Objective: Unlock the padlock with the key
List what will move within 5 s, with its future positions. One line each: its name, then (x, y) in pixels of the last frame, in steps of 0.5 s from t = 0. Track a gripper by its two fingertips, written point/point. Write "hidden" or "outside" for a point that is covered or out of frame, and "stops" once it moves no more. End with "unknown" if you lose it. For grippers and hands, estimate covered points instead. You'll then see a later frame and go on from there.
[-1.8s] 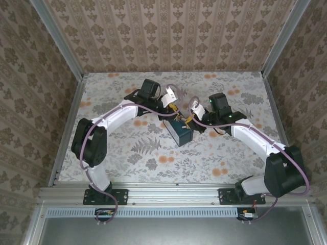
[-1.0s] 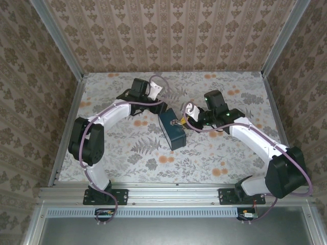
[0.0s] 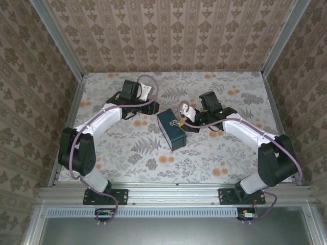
blue Starry Night tin box: (172, 130) (170, 135) (168, 138) (164, 139) (162, 139) (157, 138) (151, 138) (147, 136) (146, 133) (152, 132) (159, 130)
small metal padlock: (176, 123) (174, 129) (174, 132) (169, 134) (166, 132) (160, 133) (153, 132) (148, 132) (146, 128) (153, 126) (160, 125)
small keys on a ring: (181, 127) (180, 131) (179, 134) (174, 135) (171, 134) (165, 134) (158, 134) (154, 134) (152, 131) (157, 129) (164, 129)
robot's left gripper: (151, 106)/(158, 108) (155, 116)/(161, 115) (167, 116)/(173, 115) (174, 113)/(179, 112) (169, 106)/(174, 105) (152, 109)/(157, 107) (143, 120)/(148, 119) (151, 120)/(154, 119) (144, 113)/(151, 110) (127, 120)/(136, 116) (141, 122)/(148, 119)
robot's right gripper: (179, 126)/(180, 123) (178, 129)/(178, 127) (179, 135)/(180, 133) (174, 135)/(174, 133) (169, 133)/(169, 131) (163, 134)/(163, 131) (156, 134)/(156, 132) (152, 134)/(152, 131) (149, 130)/(149, 127) (156, 126)/(156, 124) (162, 129)/(162, 127)

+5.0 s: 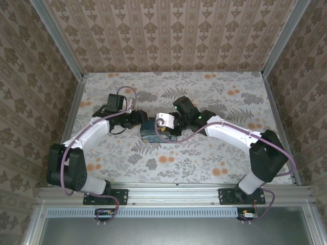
small metal padlock: (160, 125) (160, 123) (160, 122) (160, 121) (172, 108) (201, 130) (200, 130) (200, 130) (200, 130) hidden hidden
small keys on a ring: (164, 129) (164, 126) (165, 124) (165, 122) (176, 109) (204, 135) (204, 136) (204, 136) (204, 136) (204, 136) hidden
robot's left gripper: (142, 122)/(148, 119) (148, 118)/(153, 116) (149, 116)/(153, 115) (148, 115)/(153, 114) (142, 112)/(148, 109) (140, 122)/(147, 119) (145, 131)/(152, 128) (150, 132)/(157, 129) (152, 127)/(158, 124) (152, 123)/(158, 120) (142, 120)/(149, 116)
robot's right gripper: (162, 129)/(162, 127) (168, 123)/(168, 121) (165, 123)/(165, 121) (162, 123)/(163, 121) (173, 108)/(174, 107) (200, 120)/(203, 119) (187, 117)/(194, 115) (170, 118)/(177, 116) (166, 125)/(171, 124) (162, 128)/(171, 128) (157, 132)/(171, 127)

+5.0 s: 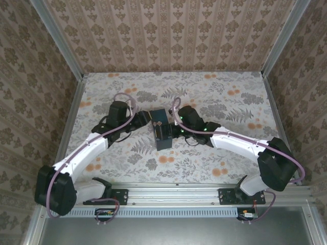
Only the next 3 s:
blue Starry Night tin box: (161, 130) (161, 130) (161, 126) (159, 122) (161, 123) stops
robot's left gripper: (143, 120)/(150, 117) (123, 120)/(130, 115) (121, 121)/(128, 117) (121, 118)/(128, 114) (117, 116)/(126, 112) (98, 124)/(115, 122) (101, 118)/(118, 118)
robot's right gripper: (157, 132)/(172, 127) (153, 137)/(169, 131) (159, 131)/(171, 131) (160, 128)/(169, 133) (171, 124)/(186, 124) (223, 115)/(241, 117) (219, 115)/(236, 115)

